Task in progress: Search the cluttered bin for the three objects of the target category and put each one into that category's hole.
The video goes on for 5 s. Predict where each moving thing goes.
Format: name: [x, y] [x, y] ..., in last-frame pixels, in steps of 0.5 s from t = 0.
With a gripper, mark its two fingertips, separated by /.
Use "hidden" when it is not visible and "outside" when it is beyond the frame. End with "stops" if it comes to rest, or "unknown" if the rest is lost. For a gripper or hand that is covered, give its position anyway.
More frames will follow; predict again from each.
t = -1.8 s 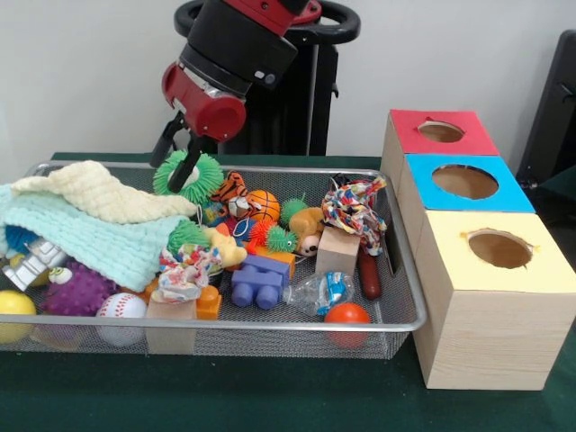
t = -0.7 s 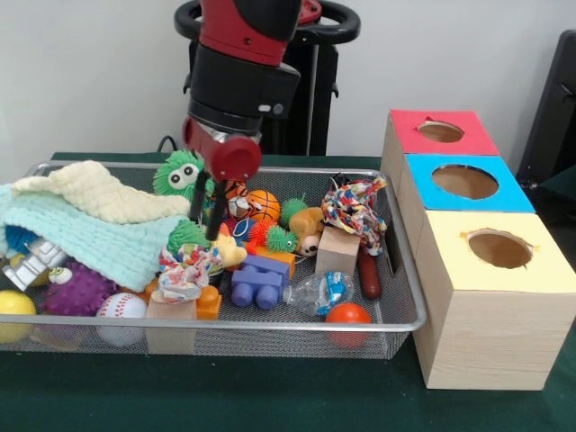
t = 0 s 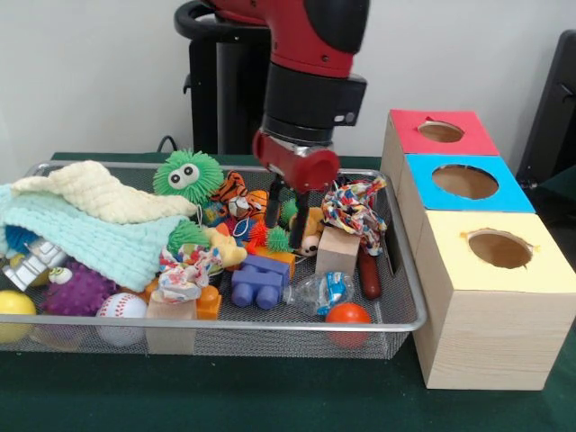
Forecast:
gripper: [286, 240]/[267, 224] [306, 250]/[288, 235] [291, 259]/[277, 241] [276, 259]/[267, 240] [257, 267]/[252, 248] [247, 270]/[245, 251] [247, 268]/[244, 248] [277, 254]/[271, 234] [282, 248]/[277, 229] [268, 267]/[267, 248] [283, 277]/[281, 258]

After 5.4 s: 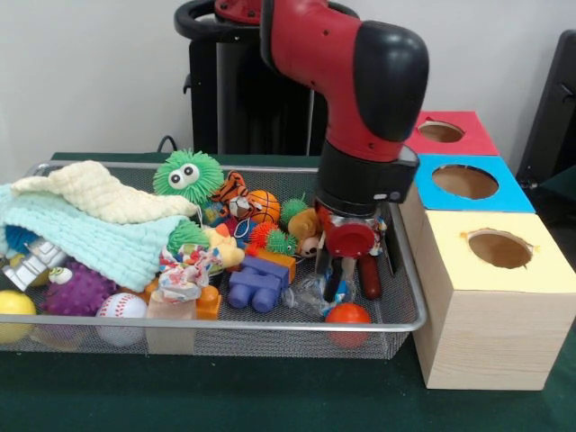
crushed plastic bottle: [319, 295] [322, 296] [301, 300] [293, 303] [294, 304] stops
red-orange ball: [347, 325] [347, 327] [348, 322] [347, 313] [345, 324] [345, 326] [354, 324] stops
purple toy brick: [258, 284] [258, 284] [244, 283] [237, 285] [240, 285] stops
orange toy brick: [269, 265] [269, 265] [258, 265] stops
gripper: [321, 289]/[315, 269] [338, 296]/[329, 276] [315, 301]/[309, 281] [301, 305]/[296, 285] [300, 305]/[295, 285] [294, 294]/[290, 275] [274, 293]/[272, 274] [268, 292]/[264, 272] [268, 288]/[264, 268] [267, 287]/[263, 267] [262, 285]/[260, 265]

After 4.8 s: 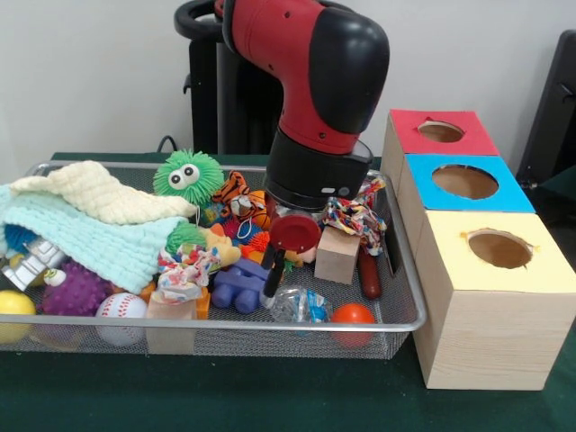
purple toy brick: [243, 285] [243, 285] [243, 285] [243, 285] [240, 286] [234, 289] [230, 292] [232, 293] [237, 292] stops
gripper: [265, 284]/[262, 264] [251, 288]/[249, 267] [250, 289]/[249, 269] [260, 290]/[258, 269] [272, 292]/[268, 272] [264, 302]/[258, 281] [261, 313]/[255, 291] [251, 311]/[245, 289] [248, 310]/[242, 288] [242, 311]/[237, 289] [242, 310]/[238, 288]

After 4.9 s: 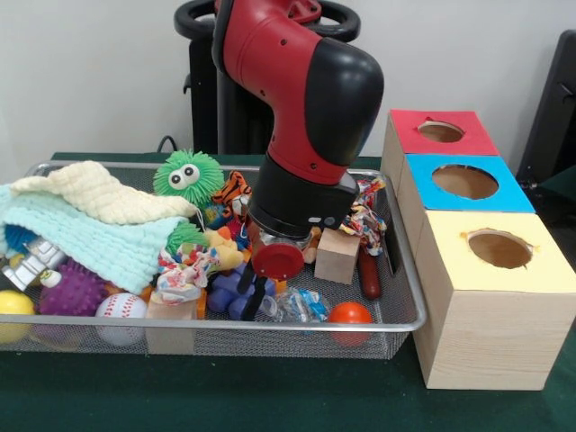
crushed plastic bottle: [296, 307] [296, 307] [298, 307] [312, 306] [328, 300] [334, 293] stops
red-orange ball: [349, 323] [349, 323] [350, 323] [359, 326] [363, 326] [360, 323] [371, 325] stops
purple toy brick: [239, 292] [239, 292] [244, 291] [260, 291] [269, 291] [268, 291] [259, 291] [243, 292] stops
orange toy brick: [261, 272] [261, 272] [263, 272] [269, 269] [275, 268] [277, 268] [272, 269] [263, 270] stops
gripper: [242, 310]/[237, 288] [244, 310]/[239, 288] [249, 310]/[244, 288] [273, 309]/[265, 288] [304, 303]/[293, 282] [319, 300]/[306, 279] [314, 303]/[302, 282] [280, 324]/[267, 303] [295, 319]/[278, 299] [311, 316]/[292, 297] [316, 314]/[295, 296]

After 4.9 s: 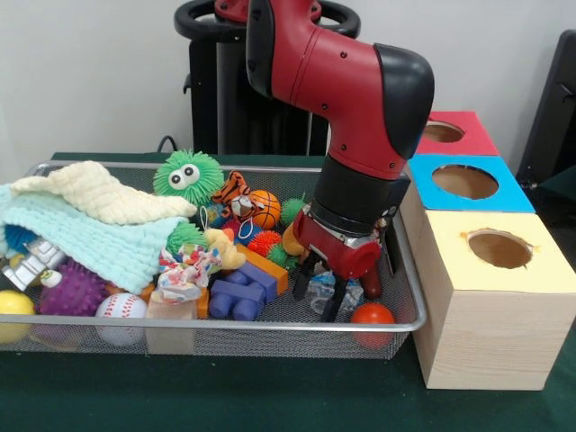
crushed plastic bottle: [335, 293] [336, 291] [349, 290] [354, 286] [353, 288] [353, 289] [351, 291] [347, 297] stops
red-orange ball: [373, 325] [373, 325] [380, 320] [382, 318] [278, 324] [221, 325] [227, 326] stops
gripper: [316, 314]/[295, 296] [321, 315]/[298, 298] [350, 316]/[324, 301] [363, 319]/[335, 305] [369, 317]/[341, 304] [371, 317]/[342, 305] [370, 317]/[341, 304] [371, 315]/[342, 303] [371, 315]/[342, 303] [370, 316]/[341, 303] [363, 304]/[334, 291]

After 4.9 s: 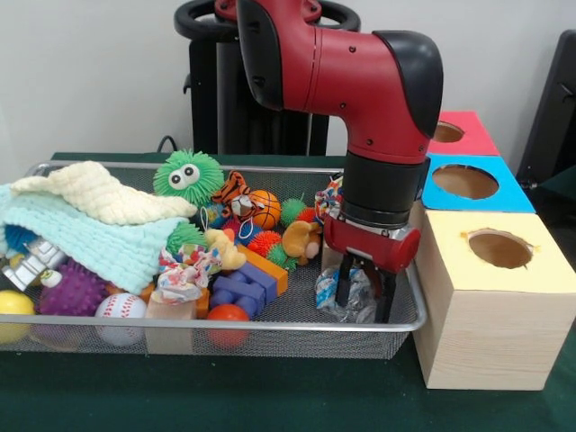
crushed plastic bottle: [347, 297] [338, 292] [327, 289] [312, 288] [309, 288] [312, 288] [322, 289] [339, 292] stops
gripper: [368, 314]/[339, 301] [357, 302]/[330, 287] [343, 298]/[318, 281] [325, 300]/[300, 282] [309, 299]/[286, 281] [313, 296]/[290, 278] [328, 295]/[304, 279] [358, 298]/[330, 287] [369, 288]/[338, 284] [390, 283]/[357, 281] [390, 283]/[357, 282]

